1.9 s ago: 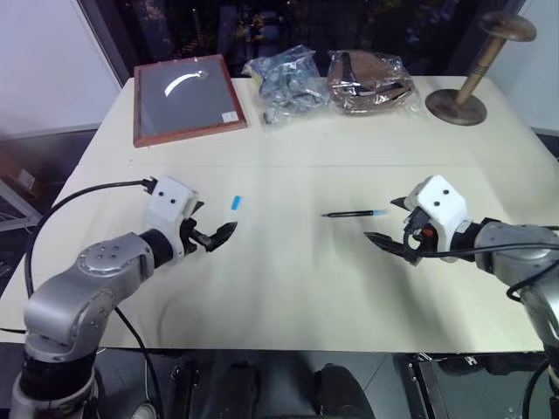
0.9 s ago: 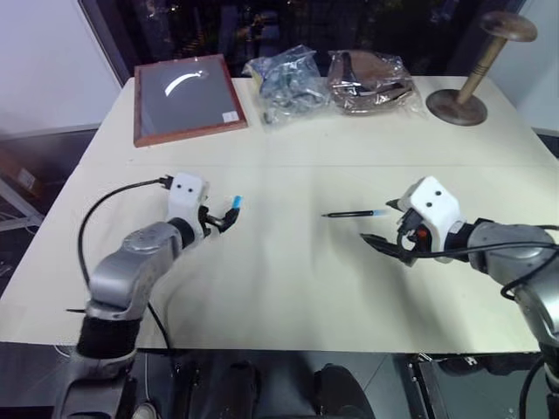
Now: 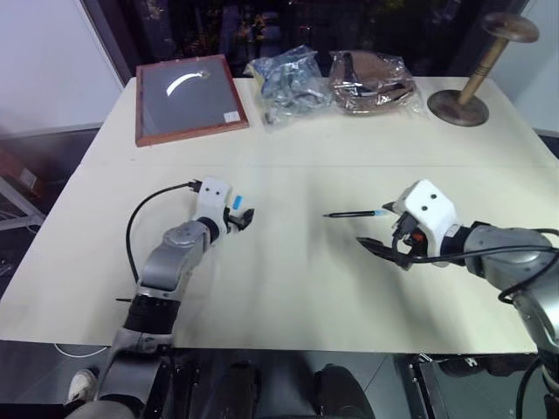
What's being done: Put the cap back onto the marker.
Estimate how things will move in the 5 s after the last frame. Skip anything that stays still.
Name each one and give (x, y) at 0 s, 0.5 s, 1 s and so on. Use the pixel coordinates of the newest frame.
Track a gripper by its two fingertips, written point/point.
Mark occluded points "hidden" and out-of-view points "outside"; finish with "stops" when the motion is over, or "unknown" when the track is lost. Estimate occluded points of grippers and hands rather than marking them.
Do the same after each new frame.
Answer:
blue marker cap: (236, 203) (239, 202) (252, 203) (259, 201) (254, 199) (248, 196) (248, 191) (252, 194) (256, 200) (260, 207) (262, 208)
black marker: (353, 214) (353, 214) (353, 214) (353, 214) (349, 213) (347, 209) (348, 204) (348, 200) (335, 202) (321, 204) (312, 206)
left gripper: (222, 202)/(254, 209) (232, 202)/(244, 205) (248, 202)/(255, 206) (256, 200)/(261, 205) (250, 198)/(256, 204) (244, 195)/(250, 201) (245, 190)/(251, 196) (249, 192)/(254, 199) (255, 198)/(258, 205) (260, 203)/(262, 211) (262, 204)/(264, 212)
right gripper: (382, 206)/(355, 237) (384, 207)/(358, 239) (387, 199)/(362, 231) (369, 189)/(354, 220) (360, 188)/(349, 217) (354, 196)/(348, 213) (353, 202)/(350, 208) (354, 198)/(352, 204) (341, 199)/(339, 206) (328, 200)/(326, 207) (318, 203)/(316, 210)

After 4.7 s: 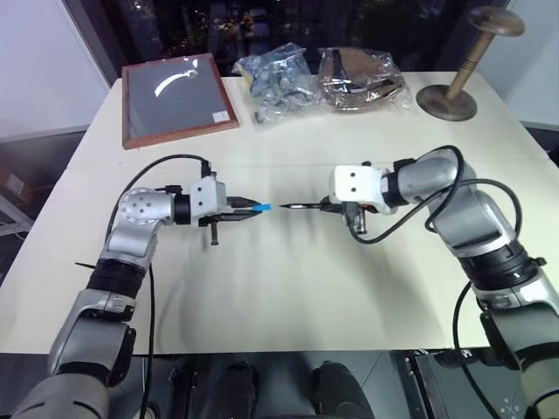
black marker: (314, 206) (310, 207) (306, 207) (308, 207) (307, 210) (306, 210) (307, 210) (307, 210) (307, 210) (306, 212) (300, 213)
right gripper: (321, 203)/(319, 209) (316, 203)/(314, 210) (313, 203)/(311, 210) (315, 203)/(313, 210) (314, 206)/(313, 213) (313, 207)/(312, 214) (313, 207)/(312, 214) (314, 207)/(313, 214) (314, 207)/(313, 214) (313, 209)/(312, 216) (309, 209)/(308, 216)

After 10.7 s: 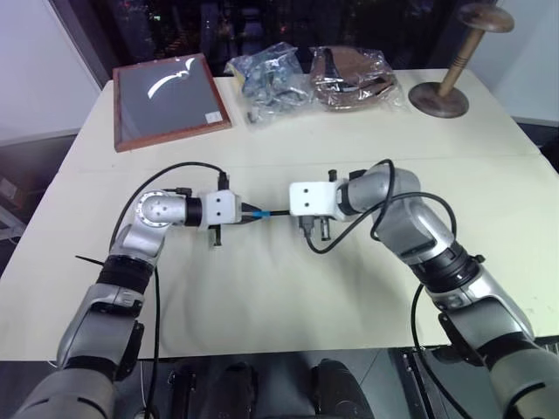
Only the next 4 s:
blue marker cap: (261, 214) (261, 210) (262, 205) (303, 190) (366, 193) (395, 203) (393, 208) (394, 211) (394, 213)
black marker: (290, 212) (290, 208) (291, 203) (328, 197) (386, 209) (412, 221) (410, 225) (412, 228) (413, 231)
left gripper: (262, 210)/(262, 218) (259, 206)/(262, 226) (256, 201)/(263, 235) (257, 196)/(271, 233) (271, 194)/(289, 229) (286, 198)/(305, 232) (296, 205)/(313, 240) (301, 208)/(316, 244) (303, 210)/(316, 246)
right gripper: (296, 208)/(296, 215) (296, 204)/(296, 211) (297, 199)/(297, 206) (336, 196)/(333, 202) (392, 209)/(388, 214) (417, 221)/(411, 226) (415, 225)/(410, 230) (423, 225)/(414, 239) (434, 229)/(423, 251)

